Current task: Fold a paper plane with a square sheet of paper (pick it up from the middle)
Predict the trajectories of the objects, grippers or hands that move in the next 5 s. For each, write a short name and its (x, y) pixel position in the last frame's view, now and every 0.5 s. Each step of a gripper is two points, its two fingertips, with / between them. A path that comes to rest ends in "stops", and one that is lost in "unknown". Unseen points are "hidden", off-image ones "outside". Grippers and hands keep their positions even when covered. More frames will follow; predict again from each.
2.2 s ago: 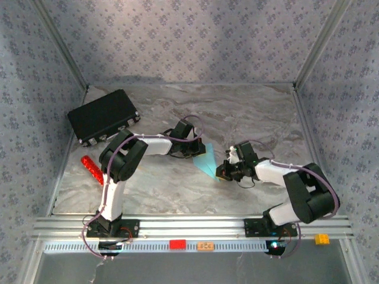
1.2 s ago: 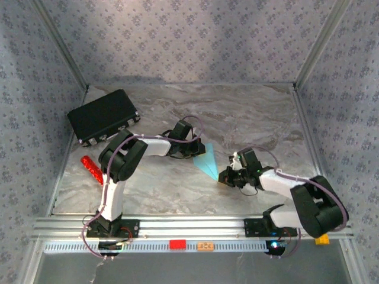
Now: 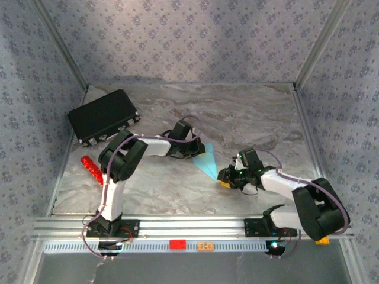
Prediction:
light blue folded paper: (207, 161) (207, 161) (207, 161) (206, 160) (208, 158) (214, 147) (220, 150) (223, 144) (217, 149) (210, 155) (204, 160)
robot's left gripper: (205, 152)/(205, 152) (204, 152)/(204, 152) (204, 152)/(204, 152) (204, 152)/(204, 152) (202, 152)/(206, 150) (191, 140)/(198, 138) (179, 145)/(187, 143) (172, 148)/(180, 146) (165, 145)/(174, 141) (163, 146)/(172, 142) (165, 149)/(173, 146)
robot's right gripper: (217, 179)/(220, 182) (217, 179)/(220, 182) (216, 178)/(219, 180) (213, 172)/(216, 175) (215, 172)/(215, 172) (221, 163)/(221, 163) (227, 166)/(227, 166) (229, 162)/(230, 162) (228, 165)/(229, 165) (204, 177)/(209, 173) (207, 165)/(210, 165)

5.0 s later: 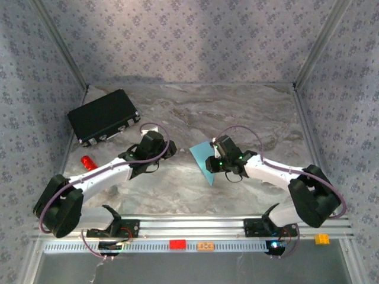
robot's left gripper: (165, 149)/(173, 146) (170, 150)/(176, 148) (172, 150)/(177, 148) (190, 149)/(193, 148) (204, 154)/(205, 153) (202, 159)/(203, 159) stops
robot's right gripper: (207, 165)/(210, 165) (204, 168)/(206, 168) (205, 168)/(205, 169) (213, 157)/(215, 158) (220, 165)/(223, 167) (215, 166)/(219, 169) (215, 165)/(219, 169) (213, 158)/(217, 162) (213, 157)/(216, 161) (213, 160)/(215, 162) (216, 163)/(216, 164)

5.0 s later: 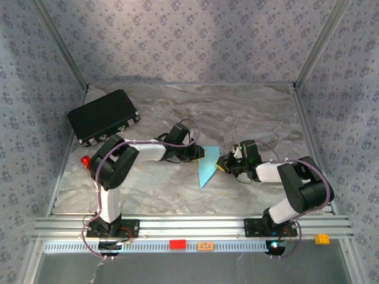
robot's left gripper: (201, 158)/(205, 156) (205, 160)/(206, 160) (204, 163)/(204, 163) (204, 163)/(204, 163) (204, 162)/(204, 162) (201, 156)/(205, 154) (206, 169)/(213, 173) (204, 169)/(211, 175) (203, 169)/(209, 174) stops

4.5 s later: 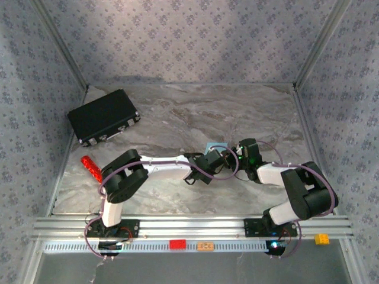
robot's right gripper: (218, 156)/(218, 157) (218, 157)/(218, 157) (218, 156)/(218, 157) (218, 156)/(218, 157) (217, 156)/(217, 157) (217, 156)/(217, 157) (222, 153)/(225, 158) (227, 155)/(232, 161) (227, 157)/(232, 163) (221, 155)/(226, 162) (221, 156)/(222, 157)

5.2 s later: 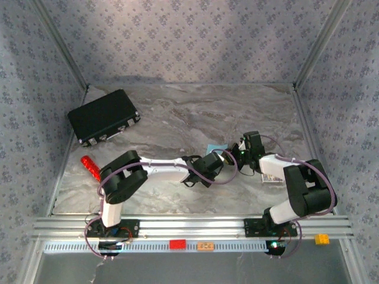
robot's right gripper: (221, 156)/(221, 156) (221, 155)/(221, 155) (221, 155)/(221, 155) (221, 155)/(221, 155) (221, 155)/(221, 155) (225, 152)/(229, 158) (227, 157)/(230, 162) (223, 155)/(226, 157) (214, 158)/(216, 159) (211, 157)/(212, 157) (211, 155)/(212, 156)

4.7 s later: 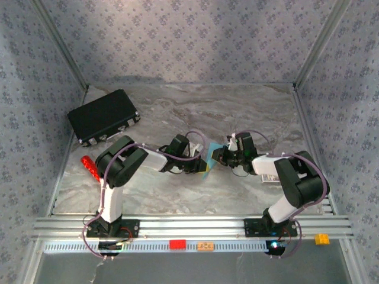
robot's left gripper: (208, 170)/(208, 170) (208, 169)/(208, 169) (208, 169)/(208, 169) (207, 169)/(208, 169) (207, 170)/(207, 170) (204, 172)/(205, 172) (202, 174)/(203, 174) (201, 176)/(201, 176) (199, 177)/(199, 177) (197, 176)/(197, 176) (213, 163)/(213, 163)

